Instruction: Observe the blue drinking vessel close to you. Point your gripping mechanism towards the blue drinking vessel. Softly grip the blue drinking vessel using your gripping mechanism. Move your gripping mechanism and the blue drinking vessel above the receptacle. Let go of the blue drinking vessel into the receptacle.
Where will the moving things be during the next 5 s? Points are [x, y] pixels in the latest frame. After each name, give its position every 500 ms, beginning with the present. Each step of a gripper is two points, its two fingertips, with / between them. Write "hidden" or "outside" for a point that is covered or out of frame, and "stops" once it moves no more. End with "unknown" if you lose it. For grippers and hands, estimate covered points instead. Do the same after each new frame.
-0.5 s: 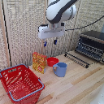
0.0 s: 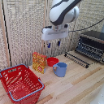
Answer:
blue mug: [61, 69] [61, 69] [61, 69] [61, 69] [61, 69] [61, 67] [62, 62] [63, 57] [59, 48] [52, 43] [41, 45]
robot gripper: [49, 48]/[59, 46] [55, 53]/[65, 52] [62, 59]/[71, 58] [64, 65]/[73, 64] [63, 69]/[73, 69] [64, 68]/[72, 67] [66, 62]/[71, 62] [68, 56]/[70, 56] [65, 46]/[67, 46] [58, 42]/[60, 42] [47, 44]/[49, 44]

